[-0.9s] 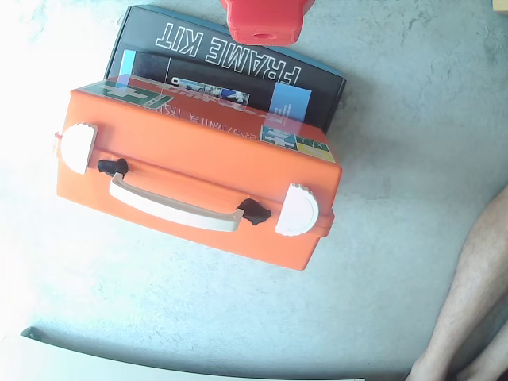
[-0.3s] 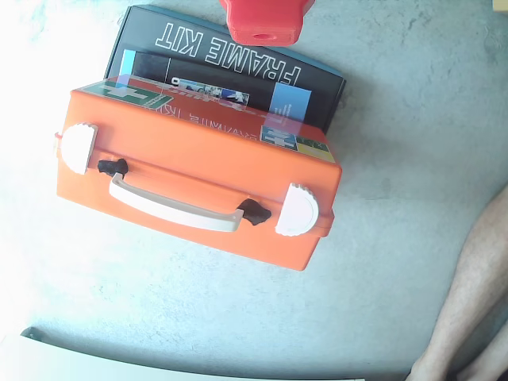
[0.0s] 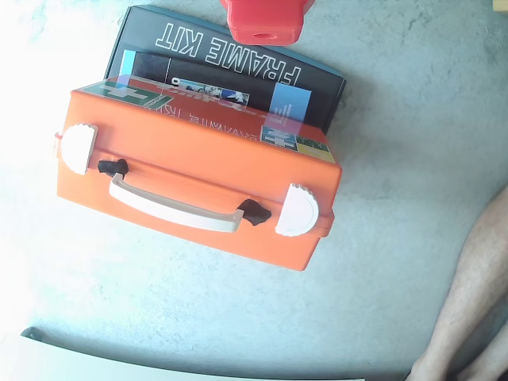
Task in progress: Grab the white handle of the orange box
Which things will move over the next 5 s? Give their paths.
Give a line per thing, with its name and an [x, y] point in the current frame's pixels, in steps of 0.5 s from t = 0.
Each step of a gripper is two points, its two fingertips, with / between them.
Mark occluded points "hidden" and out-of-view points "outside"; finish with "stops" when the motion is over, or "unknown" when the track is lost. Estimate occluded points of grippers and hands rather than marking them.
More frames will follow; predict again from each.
red robot gripper: [264, 33]/[264, 22] [264, 33]/[264, 22] [264, 33]/[264, 22] [263, 96]/[263, 86] [262, 159]/[262, 149] [261, 222]/[261, 213] [242, 241]/[243, 227] [233, 252]/[235, 231] [239, 252]/[242, 222] [234, 264]/[238, 222] [226, 280]/[231, 224]

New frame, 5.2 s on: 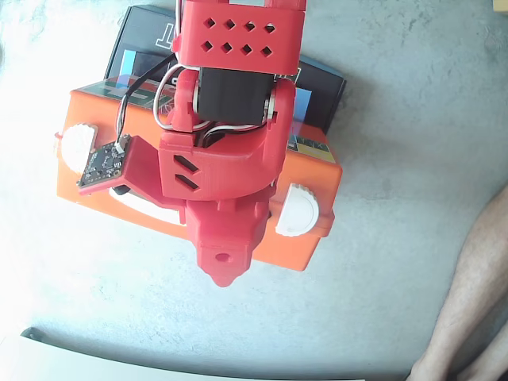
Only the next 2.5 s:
orange first aid box with white handle: [198, 170] [198, 175] [198, 175] [210, 268] [219, 259] [228, 255]
red robot gripper: [223, 286]/[229, 225] [209, 265]/[216, 215] [212, 232]/[214, 217] [190, 359]/[195, 331] [180, 379]/[188, 368] [170, 379]/[178, 379]

